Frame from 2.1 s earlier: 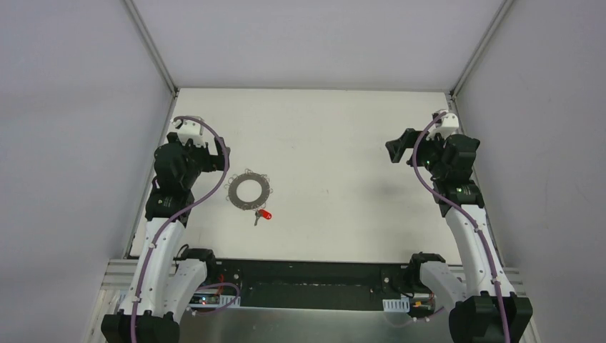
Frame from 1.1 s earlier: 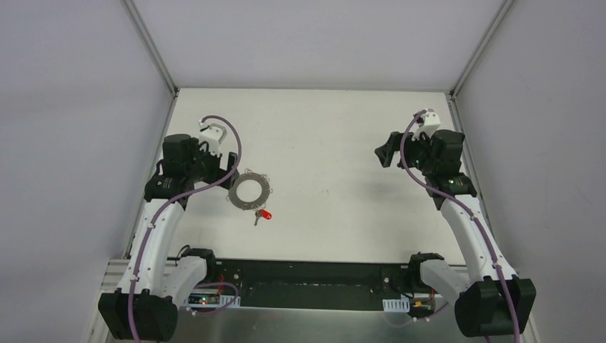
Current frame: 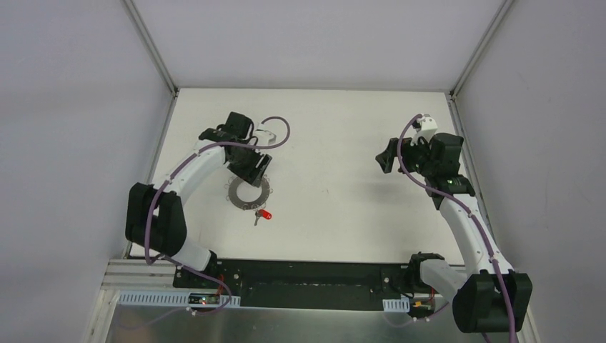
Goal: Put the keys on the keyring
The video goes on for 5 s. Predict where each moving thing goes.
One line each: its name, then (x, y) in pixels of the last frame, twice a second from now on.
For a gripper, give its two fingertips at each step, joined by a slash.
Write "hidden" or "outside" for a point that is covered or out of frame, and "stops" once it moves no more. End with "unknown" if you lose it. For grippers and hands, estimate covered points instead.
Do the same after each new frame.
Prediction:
metal ring disc with keyrings: (249, 190) (249, 190) (249, 190) (249, 190) (249, 191) (276, 188) (298, 177) (309, 171) (312, 179) (313, 191) (322, 181)
key with red tag: (262, 216) (262, 216) (262, 216) (262, 216) (262, 216) (274, 211) (296, 204) (302, 198) (309, 206) (323, 219) (338, 197)
robot's left gripper: (248, 178)/(259, 186) (266, 181)/(273, 190) (269, 187)/(273, 194) (270, 189)/(271, 193) (271, 191)/(271, 191) (280, 181)/(280, 181) (306, 164)/(306, 164) (323, 148)/(323, 148) (323, 151)/(323, 151) (318, 169)/(318, 169) (319, 170)/(319, 170)
robot's right gripper: (378, 156)/(401, 153) (379, 157)/(403, 153) (379, 159)/(403, 155) (380, 159)/(403, 155) (380, 160)/(403, 156) (374, 159)/(395, 155) (340, 150)/(351, 137) (324, 163)/(325, 158) (325, 165)/(326, 161) (327, 165)/(328, 159) (324, 171)/(325, 166)

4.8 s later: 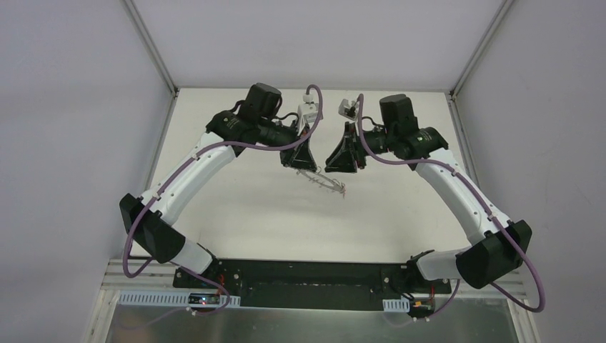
metal ring disc with keyrings: (321, 180) (323, 184) (321, 190) (318, 189) (313, 181) (310, 168) (310, 160) (315, 157) (314, 165) (317, 174) (317, 177)
key with red tag: (343, 191) (327, 208) (307, 210) (298, 206) (291, 197) (286, 180) (284, 172) (294, 176) (306, 189) (319, 201) (315, 204)
robot's left gripper: (318, 169)/(318, 169) (320, 170)/(320, 170) (321, 169)/(321, 169) (319, 169)/(320, 171) (310, 159)/(311, 163) (304, 146)/(306, 149) (304, 146)/(306, 147) (308, 147)/(308, 148) (308, 144)/(309, 147) (314, 151)/(315, 154) (320, 153)/(321, 155)
robot's right gripper: (325, 169)/(326, 164) (321, 171)/(322, 167) (320, 172)/(320, 170) (319, 171)/(319, 171) (319, 164)/(319, 164) (316, 148)/(316, 148) (318, 139)/(318, 139) (320, 135)/(320, 135) (321, 153)/(321, 153) stops

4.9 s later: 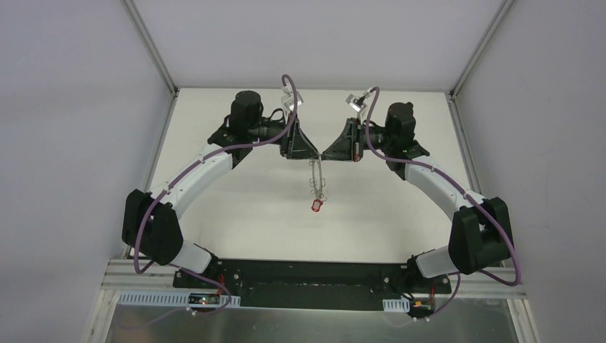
metal ring disc with keyrings: (317, 177) (316, 174) (321, 170) (322, 173) (319, 176) (307, 175) (310, 187) (313, 188) (311, 186) (311, 187) (316, 178)
key with red tag: (316, 205) (304, 197) (311, 194) (316, 200) (317, 205) (308, 202) (314, 214) (317, 216) (313, 209) (311, 215) (307, 204)
robot's left gripper: (319, 152)/(320, 155) (321, 155)/(321, 156) (321, 156)/(321, 156) (322, 154)/(322, 154) (320, 155)/(320, 155) (311, 163)/(311, 163) (309, 171)/(309, 171) (311, 170)/(311, 170) (313, 170)/(313, 170) (313, 170)/(313, 170) (311, 155)/(314, 159)
robot's right gripper: (321, 156)/(321, 156) (322, 157)/(322, 157) (323, 156)/(323, 156) (323, 156)/(323, 156) (323, 157)/(323, 157) (323, 162)/(324, 159) (316, 171)/(316, 165) (313, 173)/(313, 170) (312, 170)/(312, 169) (312, 170)/(312, 170) (318, 156)/(318, 156)

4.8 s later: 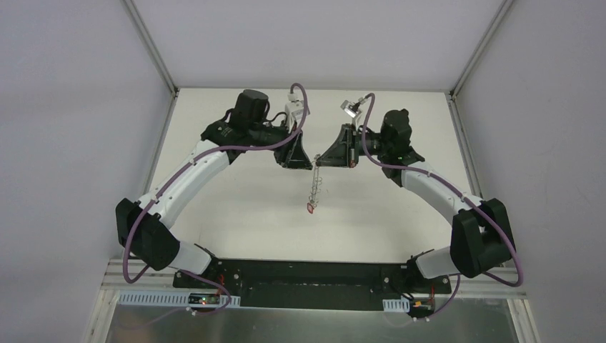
metal ring disc with keyrings: (315, 180) (316, 174) (319, 169) (321, 167) (321, 167) (320, 171) (309, 180) (304, 188) (312, 193) (318, 191) (319, 185)
key with red tag: (310, 208) (301, 196) (304, 191) (319, 195) (315, 193) (311, 199) (314, 205) (312, 211) (305, 218) (325, 215) (336, 210)
robot's left gripper: (311, 161)/(313, 166) (317, 148)/(319, 151) (321, 145)/(321, 145) (320, 150)/(321, 152) (321, 149)/(322, 150) (322, 149)/(322, 149) (312, 161)/(312, 161) (305, 175)/(305, 175) (315, 176)/(315, 176) (317, 175)/(317, 175) (315, 164)/(317, 170)
robot's right gripper: (316, 162)/(316, 162) (319, 149)/(319, 149) (321, 148)/(321, 148) (324, 146)/(324, 146) (324, 147)/(324, 147) (325, 146)/(325, 146) (325, 157)/(325, 154) (322, 168)/(321, 163) (317, 176)/(316, 171) (316, 175)/(316, 175) (320, 165)/(320, 165)

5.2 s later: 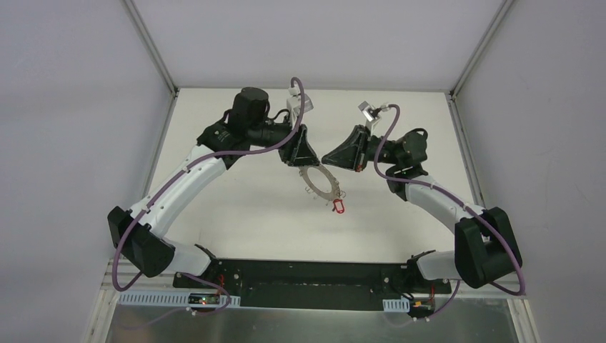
metal ring disc with keyrings: (320, 180) (323, 174) (321, 170) (324, 171) (327, 169) (326, 166) (325, 170) (315, 178) (311, 182) (315, 188) (317, 186)
key with red tag: (338, 206) (327, 205) (310, 196) (318, 199) (327, 196) (328, 193) (325, 199) (315, 207) (311, 208) (315, 217) (318, 211)
robot's left gripper: (317, 156)/(321, 161) (309, 142)/(313, 146) (319, 152)/(321, 155) (325, 150)/(326, 151) (326, 152)/(326, 153) (326, 152)/(326, 153) (328, 152)/(328, 152) (318, 165)/(318, 165) (310, 176)/(310, 176) (317, 175)/(317, 175) (319, 175)/(319, 175)
robot's right gripper: (322, 158)/(322, 158) (325, 154)/(325, 154) (325, 151)/(325, 151) (327, 150)/(327, 150) (329, 149)/(329, 149) (329, 149)/(329, 149) (329, 149)/(329, 149) (329, 156)/(329, 153) (326, 171)/(325, 164) (321, 177)/(320, 171) (319, 177)/(319, 174)

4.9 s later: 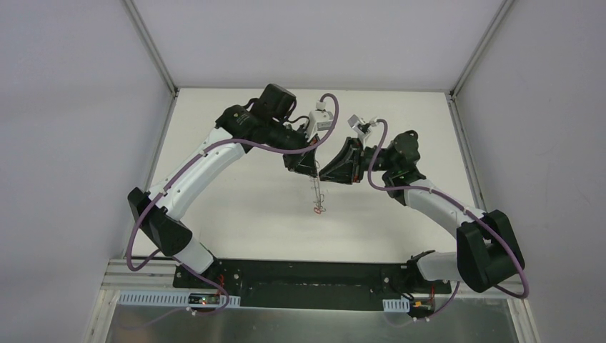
metal ring disc with keyrings: (317, 186) (318, 189) (322, 189) (321, 187) (319, 181) (315, 182) (309, 188) (305, 194) (305, 199) stops
key with red tag: (318, 210) (318, 217) (321, 219) (318, 216) (318, 210) (316, 209) (309, 215) (304, 222) stops
robot's left gripper: (319, 175)/(319, 175) (319, 176)/(319, 176) (320, 176)/(321, 178) (321, 168)/(321, 172) (321, 168)/(321, 168) (320, 169)/(320, 169) (310, 172)/(310, 172) (303, 182)/(303, 182) (303, 187)/(303, 187) stops
robot's right gripper: (319, 177)/(319, 174) (318, 175)/(318, 175) (320, 170)/(320, 170) (321, 165)/(321, 165) (321, 165)/(321, 165) (324, 166)/(323, 161) (337, 144)/(344, 135) (367, 140)/(381, 138) (396, 144)/(404, 144) (394, 150)/(399, 150) (394, 151)/(396, 151)

